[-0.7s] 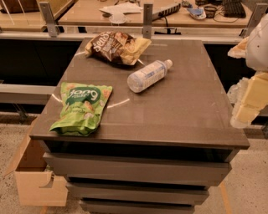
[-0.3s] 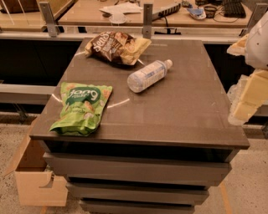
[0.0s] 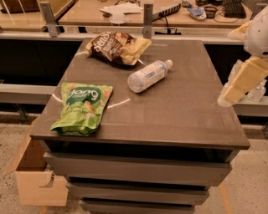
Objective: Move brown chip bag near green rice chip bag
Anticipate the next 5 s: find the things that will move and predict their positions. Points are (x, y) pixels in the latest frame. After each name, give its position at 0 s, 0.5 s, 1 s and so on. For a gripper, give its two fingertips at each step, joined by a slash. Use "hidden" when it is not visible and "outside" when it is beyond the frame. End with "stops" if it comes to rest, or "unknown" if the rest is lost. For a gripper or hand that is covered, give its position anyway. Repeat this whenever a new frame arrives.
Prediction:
brown chip bag: (117, 48) (117, 48) (117, 48) (117, 48) (117, 48) (117, 48) (116, 48) (115, 48) (113, 48) (108, 49) (102, 57)
robot gripper: (222, 103)/(224, 89) (196, 76)/(200, 66) (186, 69)/(190, 59) (177, 69)/(182, 60) (157, 68)/(161, 58) (137, 67)/(141, 56) (127, 66)/(131, 56) (122, 65)/(125, 56) (118, 65)/(120, 57) (113, 54)/(115, 49) (112, 53)/(114, 48)

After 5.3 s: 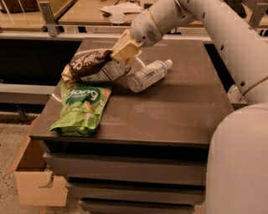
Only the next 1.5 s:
brown chip bag: (100, 65) (102, 71) (104, 74) (106, 76)
clear plastic water bottle: (149, 76) (149, 76) (154, 77) (160, 77)
robot gripper: (113, 57)/(114, 51) (115, 62)/(116, 56) (122, 65)/(124, 57) (132, 67)/(135, 57)

